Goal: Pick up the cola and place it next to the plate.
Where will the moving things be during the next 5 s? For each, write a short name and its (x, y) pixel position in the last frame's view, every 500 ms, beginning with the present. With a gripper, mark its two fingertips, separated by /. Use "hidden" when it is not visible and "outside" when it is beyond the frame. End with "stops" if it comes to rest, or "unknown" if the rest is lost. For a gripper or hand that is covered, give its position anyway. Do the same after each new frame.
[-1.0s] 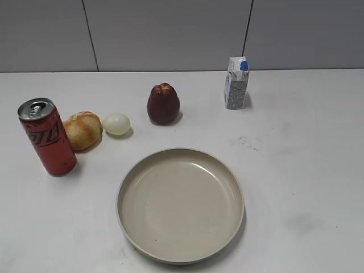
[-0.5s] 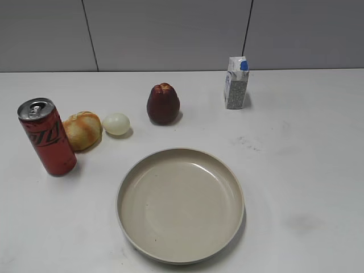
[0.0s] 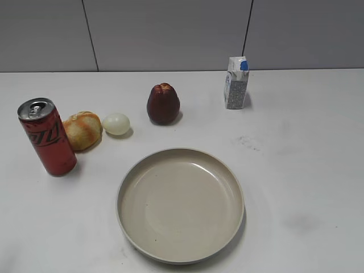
red cola can: (48, 137) (48, 137) (48, 137) (48, 137) (47, 138) (54, 104) (107, 97) (153, 102) (169, 115) (171, 118) (171, 118)
robot's left gripper: outside outside (16, 71)/(49, 82) (34, 101)/(64, 112) (39, 121)/(62, 129) (38, 92)/(63, 97) (103, 73)/(127, 80) (151, 79)/(172, 87) (165, 106)/(184, 115) (166, 91)/(192, 103) outside

